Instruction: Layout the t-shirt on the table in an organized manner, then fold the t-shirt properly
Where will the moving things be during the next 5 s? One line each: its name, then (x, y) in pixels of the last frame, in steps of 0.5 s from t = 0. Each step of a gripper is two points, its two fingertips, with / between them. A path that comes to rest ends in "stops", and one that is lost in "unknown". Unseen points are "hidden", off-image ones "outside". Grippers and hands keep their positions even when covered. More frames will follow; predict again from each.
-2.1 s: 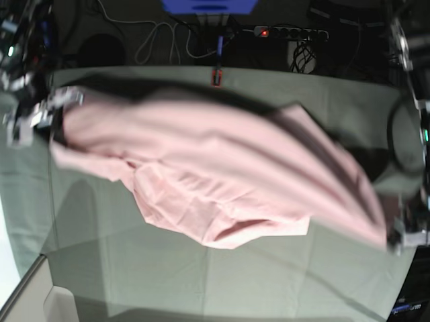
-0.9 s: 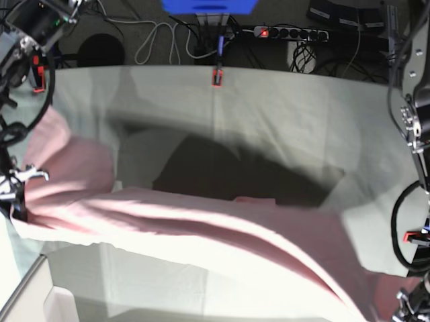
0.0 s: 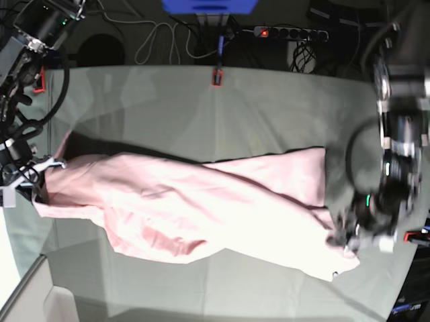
pink t-shirt: (200, 208) (200, 208) (201, 208) (203, 203) (210, 191) (218, 194) (207, 225) (180, 235) (184, 229) (187, 225) (183, 227)
robot's left gripper: (341, 228)/(330, 246) (318, 144)/(303, 159) (319, 152)/(303, 166) (342, 181)/(342, 181) (402, 198)/(402, 198) (382, 273)/(382, 273) outside (299, 288)/(297, 290) (238, 151)/(213, 162) (209, 145)/(184, 150) (213, 167)/(212, 167)
robot's right gripper: (44, 202)/(43, 202) (49, 199)/(49, 199) (54, 192)/(54, 192) (55, 174)/(54, 174) (71, 140)/(70, 140) (65, 206)/(65, 207) (17, 315)/(17, 315) (44, 269)/(43, 269) (62, 240)/(62, 240) (64, 225)/(63, 225) (56, 218)/(55, 218)

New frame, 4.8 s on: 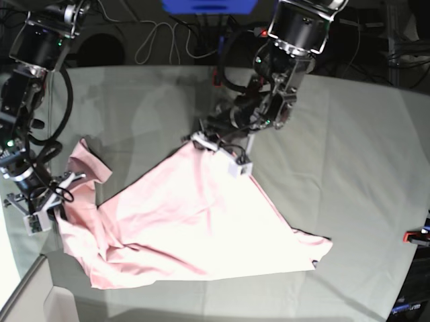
pink t-shirt: (187, 225) (177, 230) (197, 263) (183, 290) (164, 296) (199, 232) (203, 196) (204, 184) (204, 172) (205, 161) (206, 155)
robot's left gripper: (198, 144)/(197, 144) (279, 215)/(278, 215) outside outside outside (355, 235)/(355, 236) (360, 153)/(359, 154) (406, 162)/(406, 162) outside outside (406, 120)/(406, 122)
robot's right gripper: (64, 218)/(64, 219) (52, 217)/(52, 217) (55, 291)/(54, 292) outside (10, 313)/(9, 313) (56, 190)/(55, 190) (68, 114)/(67, 114) (55, 111)/(54, 111) (8, 110)/(7, 110) (38, 78)/(37, 78) (38, 72)/(37, 72)

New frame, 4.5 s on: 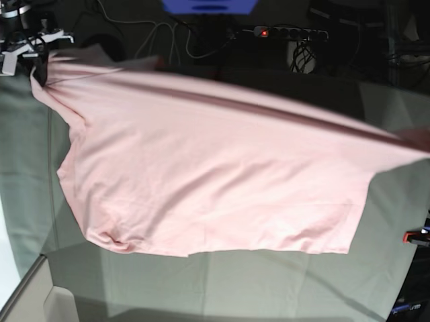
pink t-shirt: (205, 161) (206, 155) (208, 150) (207, 145) (198, 140) (202, 144) (202, 144) (202, 144) (202, 144) (202, 144) (208, 140)
robot's left gripper: outside (406, 119)/(406, 121) (408, 115)/(408, 124) (408, 111)/(409, 129) (409, 123)/(409, 141) (403, 123)/(402, 142) (404, 129)/(403, 148) (402, 112)/(402, 131) (403, 109)/(402, 128) (401, 110)/(400, 129) (401, 118)/(401, 137)
robot's right gripper: (38, 79)/(37, 79) (38, 72)/(37, 72) (46, 66)/(26, 65) (48, 52)/(28, 52) (37, 56)/(20, 53) (70, 93)/(50, 94) (74, 176)/(55, 176) (93, 234)/(77, 233) (107, 223)/(104, 223) (75, 219)/(74, 219) (108, 144)/(107, 144)

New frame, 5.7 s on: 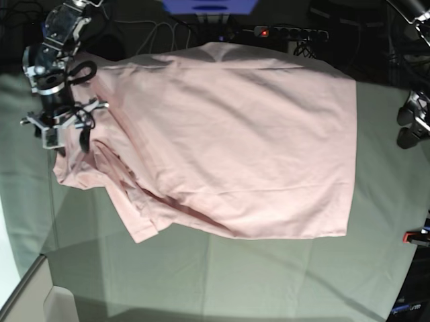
pink t-shirt: (210, 140) (210, 140) (210, 140) (208, 142) (206, 146) (204, 149) stops
robot's left gripper: (402, 124)/(402, 144) (402, 125)/(402, 144) (402, 124)/(401, 143) (402, 125)/(401, 144) (401, 123)/(401, 142) (398, 121)/(398, 140) (398, 115)/(397, 134) (381, 140)/(380, 159) (352, 167)/(338, 184) (368, 162)/(354, 178) (368, 157)/(353, 172)
robot's right gripper: (87, 150)/(67, 153) (113, 175)/(93, 184) (106, 175)/(104, 176) (103, 225)/(102, 226) (99, 261)/(97, 262) (74, 267)/(71, 267) (63, 262)/(43, 255) (102, 211)/(85, 213) (89, 199)/(73, 201) (90, 189)/(74, 192) (93, 179)/(76, 181)

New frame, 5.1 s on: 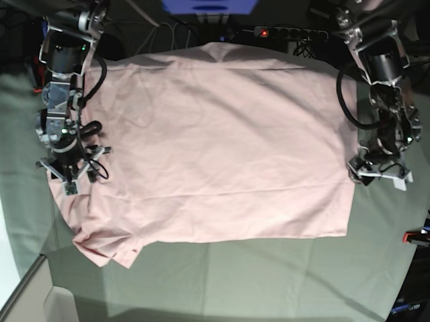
pink t-shirt: (203, 149) (203, 149) (202, 150) (203, 156) (204, 157) (200, 176) (202, 185) (203, 184) (203, 184) (203, 184) (206, 182)
robot's left gripper: (366, 158)/(350, 173) (340, 168)/(336, 170) (339, 195)/(339, 196) (352, 230)/(351, 231) (359, 223)/(359, 224) (369, 280)/(368, 281) (365, 249)/(353, 260) (391, 205)/(364, 224) (396, 140)/(371, 159) (367, 156)/(347, 164) (358, 134)/(357, 135)
robot's right gripper: (93, 178)/(77, 181) (93, 178)/(76, 180) (88, 200)/(72, 203) (62, 191)/(47, 190) (66, 194)/(62, 194) (54, 269)/(53, 269) (75, 240)/(58, 238) (56, 199)/(37, 196) (66, 160)/(46, 158) (72, 134)/(51, 132) (70, 126)/(50, 124)

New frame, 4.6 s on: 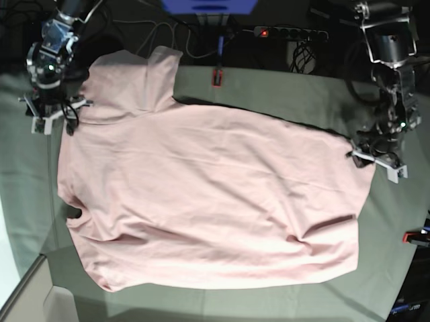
pink t-shirt: (203, 184) (207, 181) (210, 178) (210, 178) (210, 178) (210, 178) (210, 178) (212, 170) (215, 160) (220, 157) (223, 157)
robot's left gripper: (357, 157)/(349, 160) (370, 140)/(369, 141) (369, 129)/(369, 130) (363, 117)/(363, 117) (363, 111)/(362, 111) (365, 113)/(364, 113) (365, 113)/(364, 113) (372, 114)/(371, 114) (401, 111)/(400, 111) (407, 99)/(406, 99) (397, 98)/(396, 98)
robot's right gripper: (73, 129)/(52, 127) (71, 126)/(51, 124) (90, 99)/(71, 98) (64, 94)/(64, 94) (59, 86)/(51, 85) (100, 77)/(80, 77) (108, 76)/(92, 75) (83, 69)/(82, 69) (47, 63)/(47, 63) (34, 54)/(33, 54) (60, 50)/(60, 50)

